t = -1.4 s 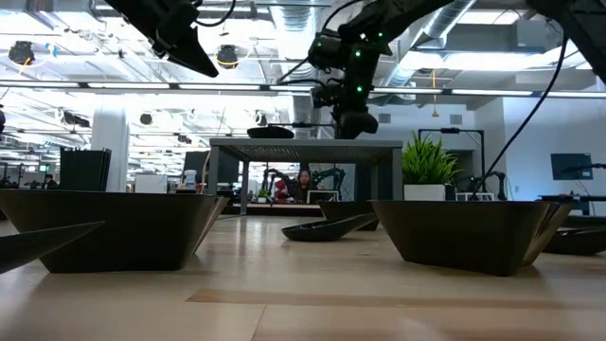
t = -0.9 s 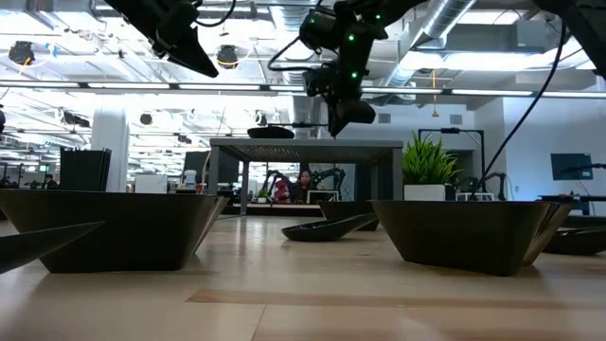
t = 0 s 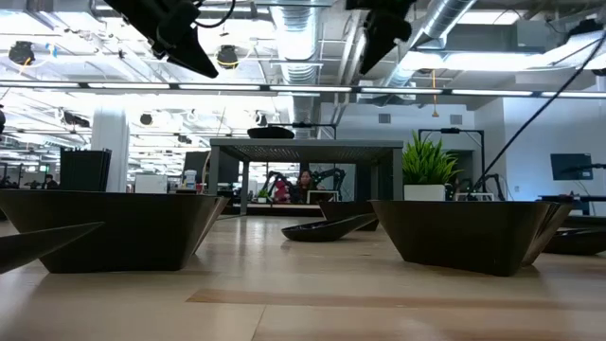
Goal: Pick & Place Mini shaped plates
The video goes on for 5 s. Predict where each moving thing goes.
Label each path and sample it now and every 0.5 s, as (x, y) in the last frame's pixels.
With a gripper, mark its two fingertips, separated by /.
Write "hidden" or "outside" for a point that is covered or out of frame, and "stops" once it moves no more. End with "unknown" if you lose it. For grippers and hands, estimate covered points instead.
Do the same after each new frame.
small black rounded dish: hidden hidden hidden hidden (301, 124) (286, 110) (281, 123) (277, 133) stops
robot's left gripper: (214, 76)/(216, 76) (214, 76)/(216, 76) (214, 76)/(216, 76) (214, 76)/(216, 75) (214, 76)/(216, 76) (214, 76)/(216, 76) (214, 76)/(216, 75) (215, 77)/(216, 76) (209, 47)/(206, 41) (178, 102)/(174, 97) (204, 83)/(192, 66)
robot's right gripper: (361, 75)/(361, 74) (343, 127)/(340, 120) (333, 157)/(330, 147) (333, 157)/(332, 156) (313, 130)/(313, 130) (288, 104)/(288, 104) (286, 103)/(288, 103) (288, 79)/(290, 79) (352, 48)/(351, 50) (339, 108)/(339, 111) (329, 94)/(329, 97)

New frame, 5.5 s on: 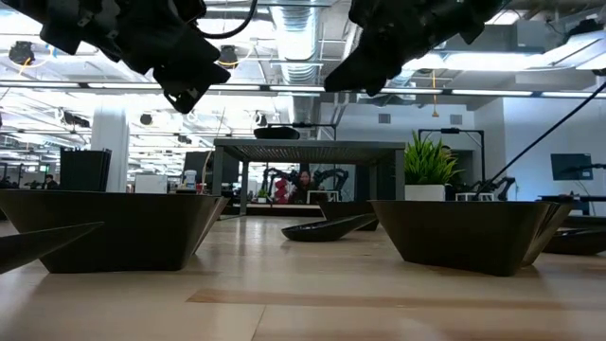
small black rounded dish: (577, 241) (577, 241) (577, 241) (577, 241) (577, 241) (575, 241) (569, 236) (569, 236) (569, 236) (569, 236) (568, 231)
robot's left gripper: (227, 78)/(216, 60) (218, 66)/(210, 47) (202, 43)/(191, 21) (211, 50)/(203, 31) (237, 52)/(232, 37) (240, 52)/(235, 36) (242, 43)/(237, 27) (231, 27)/(224, 8) (228, 24)/(220, 3) (230, 17)/outside (232, 12)/outside
robot's right gripper: (325, 82)/(324, 86) (378, 11)/(353, 38) outside/(603, 121) outside outside outside (459, 67)/(458, 67) (544, 101)/(540, 104) outside outside outside

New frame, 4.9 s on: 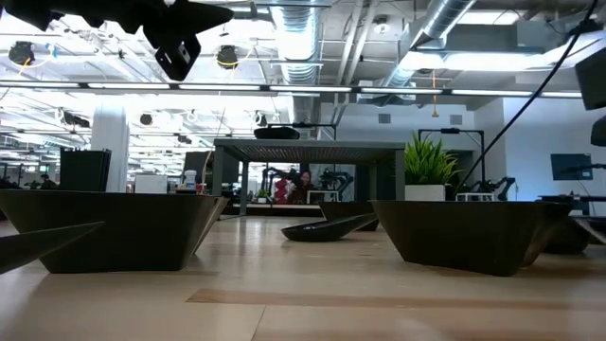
small black rounded dish: (564, 235) (582, 214) (409, 93) (311, 77) (283, 104) (280, 131) stops
robot's left gripper: (231, 14)/outside (232, 10)/outside (233, 9)/outside outside outside outside outside outside (204, 10)/outside (65, 162)/(50, 151) (100, 189)/(89, 187)
robot's right gripper: outside outside (420, 87)/(420, 87) (300, 60)/(300, 60) (272, 115)/(272, 115) (272, 112)/(276, 108) outside outside (445, 62)/(430, 74) (432, 78)/(420, 87) (432, 78)/(419, 87)

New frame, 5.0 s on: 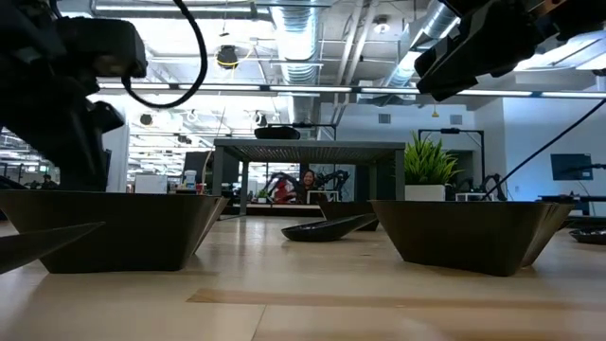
black square mini bowl: hidden hidden (220, 81) (297, 45) (324, 102) (323, 121) (318, 132) (327, 135) stops
black square mini bowl: (350, 216) (350, 216) (350, 216) (350, 216) (350, 216) (350, 216) (350, 216) (350, 216) (350, 216) (350, 216) (362, 200)
robot's left gripper: (100, 189)/(89, 187) (88, 210)/(77, 211) (122, 172)/(121, 172) (307, 17)/(307, 17) (329, 102)/(329, 102) (328, 113)/(328, 113) (321, 117)/(322, 117) (347, 99)/(350, 97) (359, 154)/(360, 153) (346, 213)/(348, 219) (358, 189)/(358, 190)
robot's right gripper: (432, 78)/(419, 87) (433, 79)/(420, 87) (433, 79)/(420, 87) (427, 70)/(414, 78) (429, 73)/(416, 80) (429, 72)/(416, 81) (428, 72)/(415, 81) (428, 72)/(415, 81) (498, 141)/(484, 148) (487, 152)/(476, 158) (486, 152)/(475, 158)

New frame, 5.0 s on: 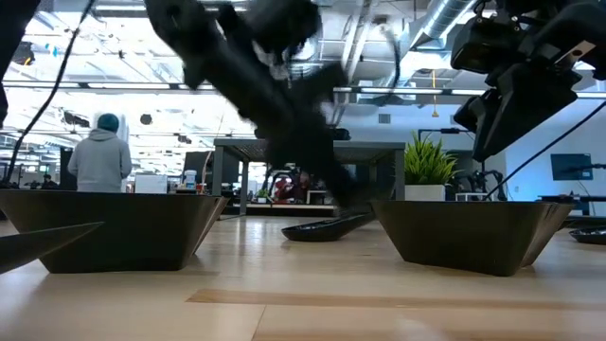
black square mini bowl: (362, 200) (324, 63) (325, 93) (326, 120) (325, 134) (325, 134) hidden hidden hidden (325, 134) (325, 134)
black square mini bowl: (471, 235) (471, 235) (471, 235) (471, 235) (471, 235) (472, 235) (478, 236) (471, 227) (425, 164) (360, 70) (328, 50)
robot's left gripper: (358, 189)/(358, 190) (325, 54)/(325, 54) (318, 85)/(318, 85) (324, 114)/(324, 115) (345, 80)/(346, 82) (344, 31)/(329, 20) (421, 167)/(409, 169) (414, 209)/(406, 214) (409, 203)/(409, 203) (312, 39)/(312, 39) (309, 36)/(309, 36)
robot's right gripper: (486, 152)/(475, 158) (464, 144)/(455, 150) (439, 152)/(434, 156) (440, 154)/(434, 158) (440, 155)/(435, 159) (438, 153)/(433, 157) (433, 149)/(428, 153) stops

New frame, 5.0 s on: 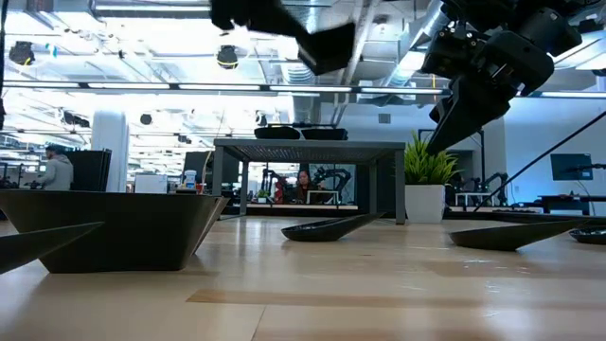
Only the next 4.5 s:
black square mini bowl: (328, 50) (319, 99) (326, 116) (324, 133) stops
black square mini bowl: (114, 230) (114, 230) (114, 230) (114, 230) (114, 230) (114, 230) (114, 230) (114, 230) (114, 230) (208, 182)
robot's left gripper: (309, 36)/(309, 36) (309, 90)/(309, 90) (315, 109)/(315, 110) (325, 100)/(326, 104) outside (191, 73)/(157, 16) (191, 129)/(163, 100) (159, 195)/(127, 186) (150, 215)/(118, 210) (155, 211)/(154, 211)
robot's right gripper: (431, 148)/(426, 152) (430, 147)/(424, 150) (429, 146)/(424, 150) (429, 146)/(424, 150) (430, 146)/(425, 151) (430, 147)/(426, 151) (445, 141)/(438, 146) (462, 134)/(452, 141) stops

